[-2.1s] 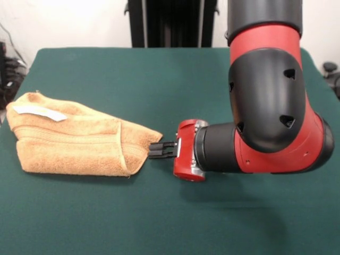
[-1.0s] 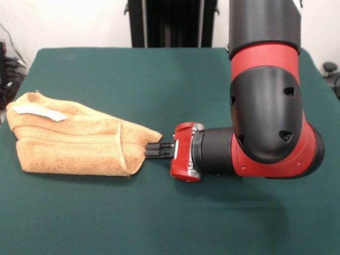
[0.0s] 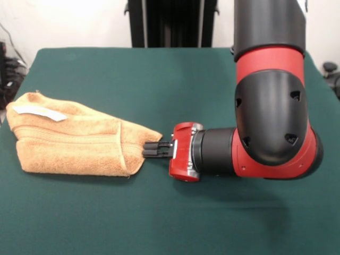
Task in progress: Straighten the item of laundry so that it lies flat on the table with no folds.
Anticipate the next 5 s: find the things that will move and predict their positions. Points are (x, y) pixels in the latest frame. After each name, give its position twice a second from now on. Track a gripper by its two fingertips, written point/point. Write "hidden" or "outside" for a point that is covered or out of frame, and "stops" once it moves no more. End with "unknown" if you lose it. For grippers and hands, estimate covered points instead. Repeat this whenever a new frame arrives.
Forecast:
gripper: (143, 151)/(143, 151) (142, 151)/(142, 151) (130, 150)/(130, 150) (122, 150)/(122, 150) (122, 150)/(122, 150) (126, 151)/(126, 151) (128, 152)/(128, 152) (127, 152)/(127, 152) (126, 152)/(126, 152) (118, 154)/(118, 154) (114, 155)/(114, 155)

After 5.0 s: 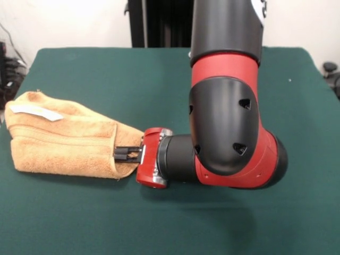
orange towel: (72, 140) (71, 140) (70, 140) (69, 140) (68, 140) (66, 140) stops
gripper: (114, 155)/(114, 155) (111, 156)/(111, 156) (101, 156)/(101, 156) (98, 157)/(98, 157) (94, 157)/(94, 157) (82, 163)/(85, 152) (79, 168)/(84, 147) stops

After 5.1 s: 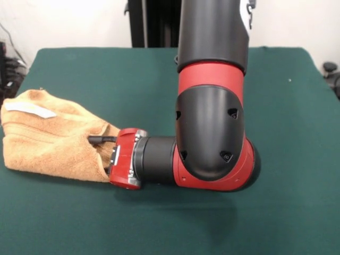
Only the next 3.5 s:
gripper: (82, 165)/(87, 144) (91, 153)/(97, 133) (92, 151)/(98, 132) (91, 152)/(98, 132) (89, 152)/(96, 132) (93, 148)/(100, 129) (103, 138)/(110, 120) (103, 139)/(110, 120)

